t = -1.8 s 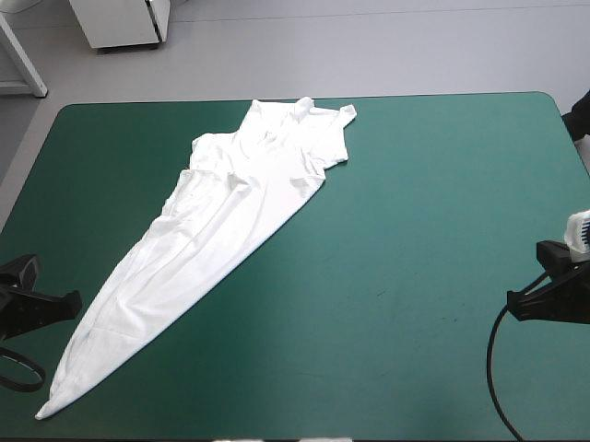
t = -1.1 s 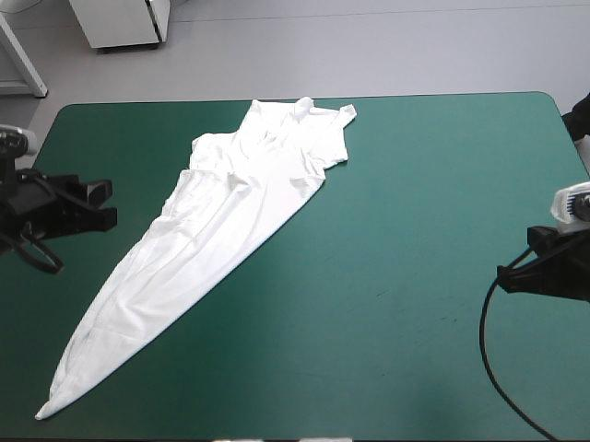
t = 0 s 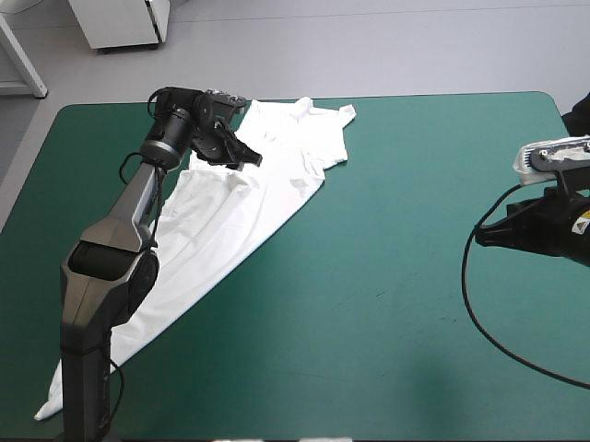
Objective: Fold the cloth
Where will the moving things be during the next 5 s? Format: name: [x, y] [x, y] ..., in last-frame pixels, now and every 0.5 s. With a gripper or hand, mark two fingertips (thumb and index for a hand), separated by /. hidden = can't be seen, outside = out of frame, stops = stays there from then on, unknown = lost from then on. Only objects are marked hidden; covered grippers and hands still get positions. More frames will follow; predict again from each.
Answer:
white T-shirt: [208, 227] [208, 227] [248, 236] [289, 246] [370, 302] stops
left gripper: [218, 161]/[239, 169] [230, 186]/[249, 192] [288, 212]/[300, 217] [347, 239]/[352, 242] [426, 330]/[430, 334] [428, 261]/[447, 271] [267, 248]/[295, 257] [148, 285]/[172, 294] [127, 297]/[147, 307] [129, 299]/[147, 309] [132, 301]/[147, 311]
right gripper: [508, 207]/[513, 205] [517, 205]/[522, 204] [518, 203]/[523, 201] [519, 201]/[524, 199] [519, 201]/[524, 199] [521, 211]/[533, 208] [523, 218]/[538, 214] [513, 222]/[534, 218] stops

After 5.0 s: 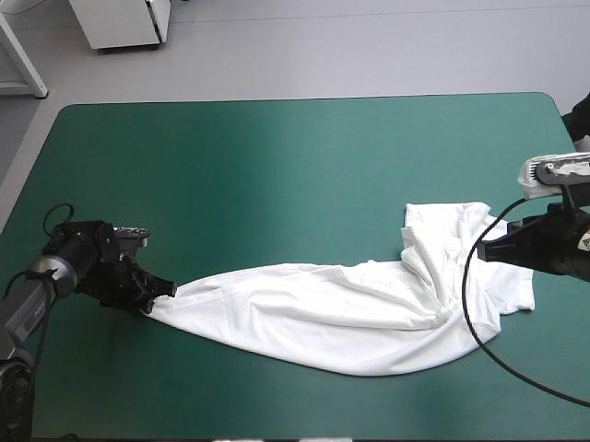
white T-shirt: [372, 303] [372, 303] [372, 303] [372, 303] [372, 303] [372, 303] [372, 303] [368, 275] [341, 213] [309, 249] [325, 298]
left gripper: [132, 301]/[147, 311] [137, 303]/[147, 311] [138, 304]/[148, 311] [140, 305]/[148, 311] [151, 307]/[155, 309] [153, 307]/[157, 309] [153, 305]/[156, 308] [129, 207]/[133, 209] [61, 103]/[65, 107] outside outside
right gripper: [509, 225]/[531, 220] [523, 230]/[552, 224] [541, 234]/[569, 236] [544, 231]/[573, 246] [527, 246]/[555, 256] [518, 248]/[545, 258] [522, 249]/[528, 250] [535, 196]/[539, 199] [561, 116]/[566, 114] outside outside

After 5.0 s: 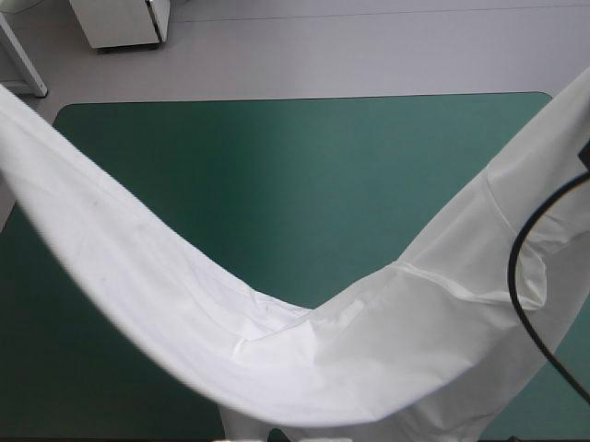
white T-shirt: [323, 300] [358, 274] [358, 277] stops
left gripper: outside [119, 147]/[124, 151] [148, 160]/[152, 163] [178, 173]/[182, 176] [180, 175]/[188, 181] [170, 164]/[185, 175] [179, 205]/[197, 214] [212, 285]/[234, 291] [227, 291]/[248, 308] [233, 295]/[248, 308] [239, 299]/[249, 308]
right gripper: outside [537, 146]/[542, 148] [518, 158]/[522, 160] [498, 169]/[503, 171] [510, 169]/[522, 173] [520, 181]/[545, 188] [536, 210]/[564, 218] [549, 224]/[580, 234] [548, 223]/[579, 232] [529, 232]/[558, 241] [510, 241]/[537, 250]

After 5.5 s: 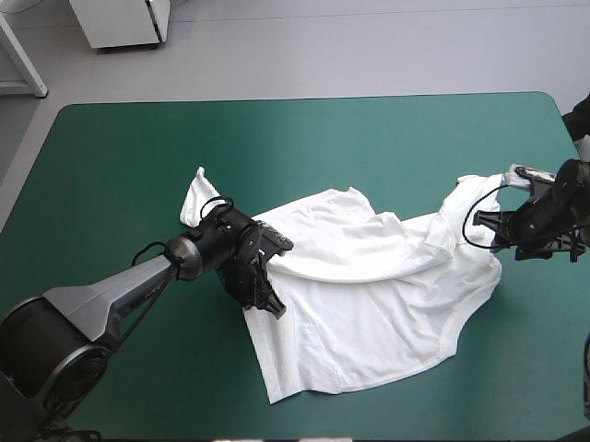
white T-shirt: [357, 281] [355, 280] [353, 280] [352, 265] [356, 210] [345, 155] [315, 150] [334, 212] [342, 242] [337, 246] [337, 247]
left gripper: [244, 303]/[249, 308] [244, 296]/[249, 300] [244, 290]/[248, 293] [235, 248]/[239, 252] [197, 137]/[201, 140] [162, 60]/[167, 64] outside [224, 84]/[228, 87] [231, 121]/[236, 124] [227, 140]/[236, 142] [212, 133]/[228, 136]
right gripper: [492, 250]/[517, 259] [487, 255]/[504, 262] [481, 261]/[491, 264] [486, 244]/[491, 246] [518, 154]/[523, 154] [546, 71]/[551, 68] outside [506, 80]/[511, 83] [469, 119]/[474, 121] [445, 140]/[456, 143] [443, 136]/[464, 140]

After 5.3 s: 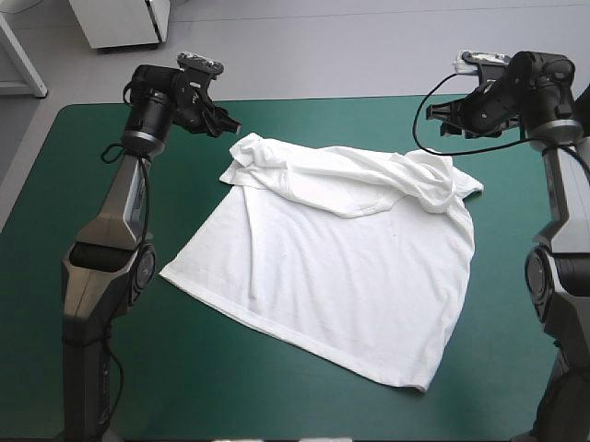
white T-shirt: [337, 247] [337, 247] [337, 247] [337, 247] [337, 247] [337, 247] [337, 247] [337, 247] [337, 247] [338, 227] [339, 197]
left gripper: [204, 129]/[223, 132] [161, 190]/[185, 197] [154, 225]/[179, 234] [155, 255]/[179, 265] [154, 268]/[176, 277] [165, 272]/[175, 277] [171, 274]/[175, 276] [171, 274]/[175, 276] [171, 274]/[175, 276] [164, 232]/[168, 235] [153, 170]/[158, 173]
right gripper: [442, 134]/[468, 138] [461, 146]/[485, 152] [466, 155]/[490, 161] [468, 162]/[492, 171] [469, 165]/[493, 174] [472, 165]/[495, 175] [447, 265]/[478, 268] [422, 359]/[456, 361] [415, 385]/[440, 387] [429, 324]/[447, 326] [451, 231]/[463, 232]
human hand: outside outside outside outside outside outside [528, 12]/[521, 18] [535, 12]/[528, 16] [540, 13]/[533, 16] stops

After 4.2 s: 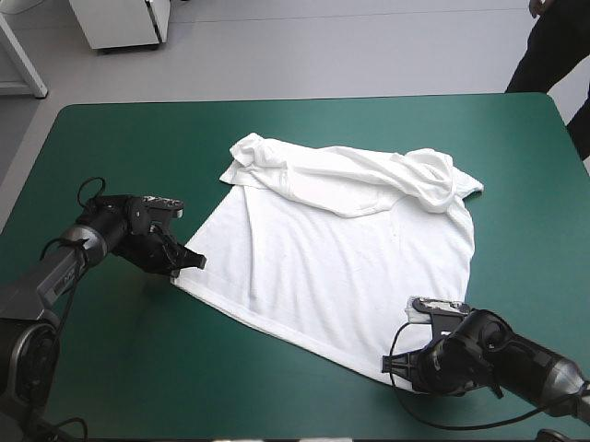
white T-shirt: [337, 247] [338, 217] [339, 188] [333, 155] [303, 114] [302, 128] [289, 163] [299, 158] [313, 114] [321, 105] [321, 138]
left gripper: [171, 274]/[175, 276] [160, 212]/[165, 215] [150, 151]/[155, 154] [129, 83]/[134, 86] [77, 0]/[82, 2] outside outside outside outside [203, 55]/[208, 57] [213, 156]/[217, 158]
right gripper: [414, 388]/[436, 389] [436, 295]/[452, 296] [458, 202]/[468, 203] [484, 105]/[489, 106] [520, 4]/[525, 4] outside outside outside outside [433, 71]/[439, 73] [422, 161]/[426, 163]

